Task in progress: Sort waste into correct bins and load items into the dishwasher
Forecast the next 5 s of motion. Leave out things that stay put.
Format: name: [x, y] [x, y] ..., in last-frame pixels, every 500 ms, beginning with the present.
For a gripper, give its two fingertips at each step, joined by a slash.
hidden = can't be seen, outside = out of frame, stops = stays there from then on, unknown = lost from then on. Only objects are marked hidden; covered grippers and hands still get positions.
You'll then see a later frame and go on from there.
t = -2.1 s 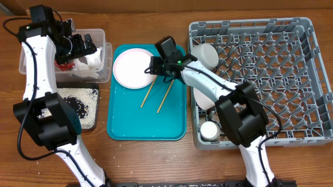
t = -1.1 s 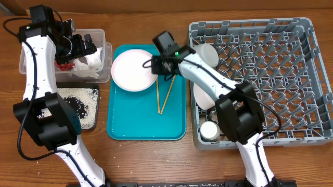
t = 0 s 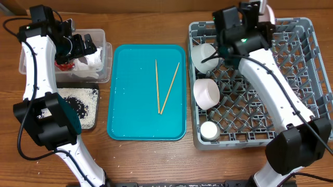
pink plate: [266, 21] [243, 32] [234, 42] stops
wooden chopstick: [158, 86] [158, 86] [158, 86] [158, 86] [157, 87] [157, 85] [165, 75] [199, 67] [230, 95] [233, 107] [234, 112]
robot's right gripper: [273, 30]/[273, 30] [254, 33]/[254, 33] [230, 41]/[255, 34] [159, 56]/[180, 47] [154, 86]/[164, 84] [159, 90]/[159, 90] [165, 73]/[165, 73] [204, 69]/[204, 69] [235, 101]/[235, 101] [221, 77]/[233, 76] [164, 83]/[177, 76]

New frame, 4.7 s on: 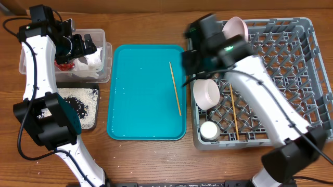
wooden chopstick: [175, 88] [174, 89] [172, 93] [187, 70] [224, 62] [237, 88] [231, 102] [226, 104] stops
robot's right gripper: [180, 66]/[192, 62] [167, 89]/[179, 81] [172, 94]/[172, 94] [173, 68]/[173, 68] [227, 65]/[227, 65] [238, 90]/[238, 90] [226, 104]/[244, 101] [233, 68]/[259, 66] [242, 93]/[277, 93] [284, 83]/[324, 88] [250, 94]/[280, 90]

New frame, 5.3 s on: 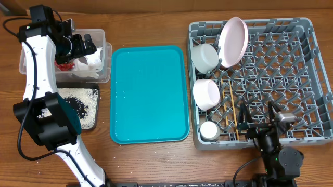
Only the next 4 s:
robot's left gripper: [75, 57]/[97, 49] [75, 57]/[97, 49] [75, 57]/[97, 49] [81, 12]/[112, 20] [86, 87]/[116, 90] [89, 110]/[117, 111] stops

